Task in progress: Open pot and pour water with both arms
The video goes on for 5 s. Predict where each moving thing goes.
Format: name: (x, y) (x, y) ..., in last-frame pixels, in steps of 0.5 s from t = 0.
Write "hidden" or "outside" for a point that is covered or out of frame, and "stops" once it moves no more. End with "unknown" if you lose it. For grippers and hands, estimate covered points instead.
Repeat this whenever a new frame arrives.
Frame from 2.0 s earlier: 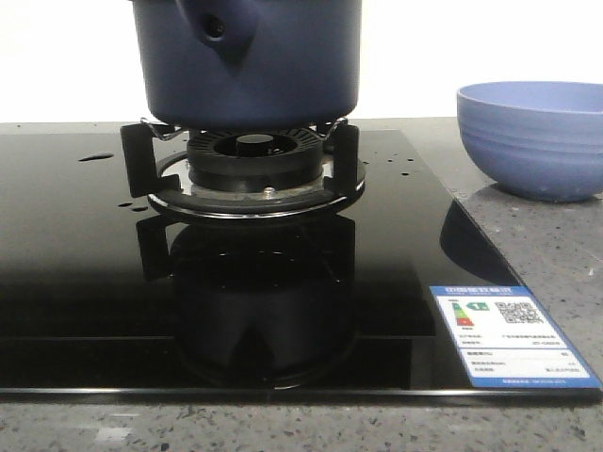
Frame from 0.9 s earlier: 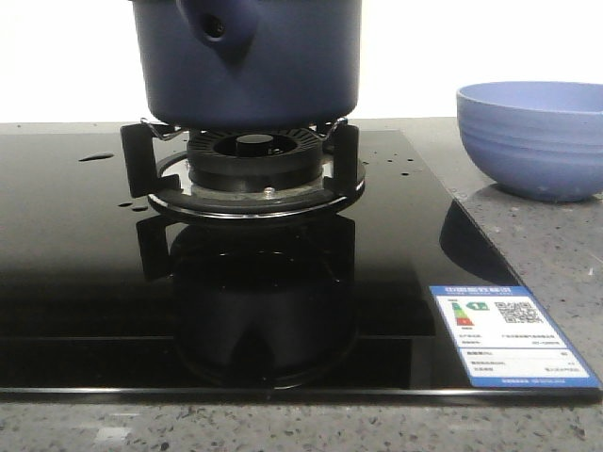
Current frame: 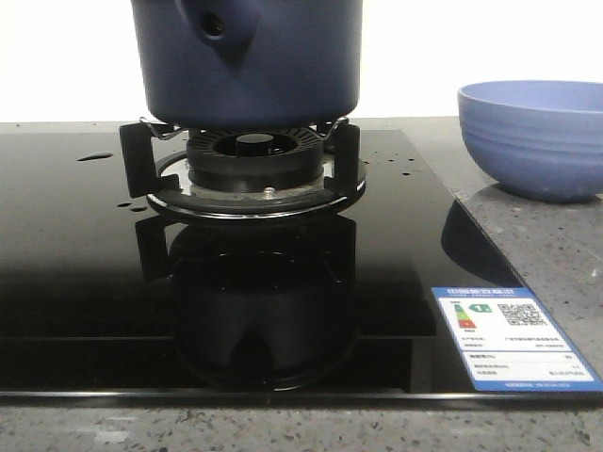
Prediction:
light blue bowl: (545, 139) (545, 139) (545, 139) (545, 139) (545, 139) (545, 139) (545, 139) (545, 139) (545, 139) (538, 108) (478, 22)

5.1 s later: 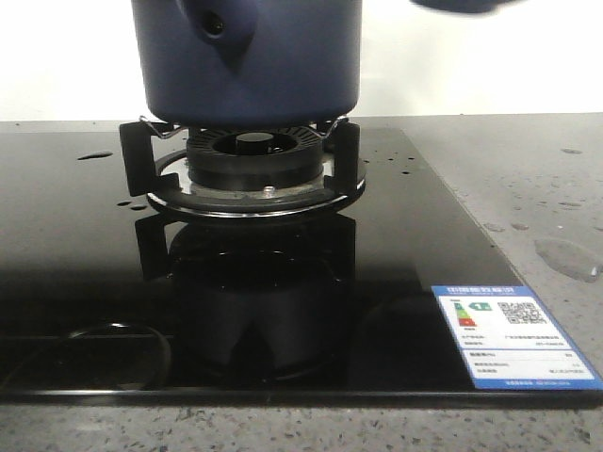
light blue bowl: (464, 3) hidden hidden hidden hidden hidden hidden hidden (523, 24) (571, 114) (573, 138)

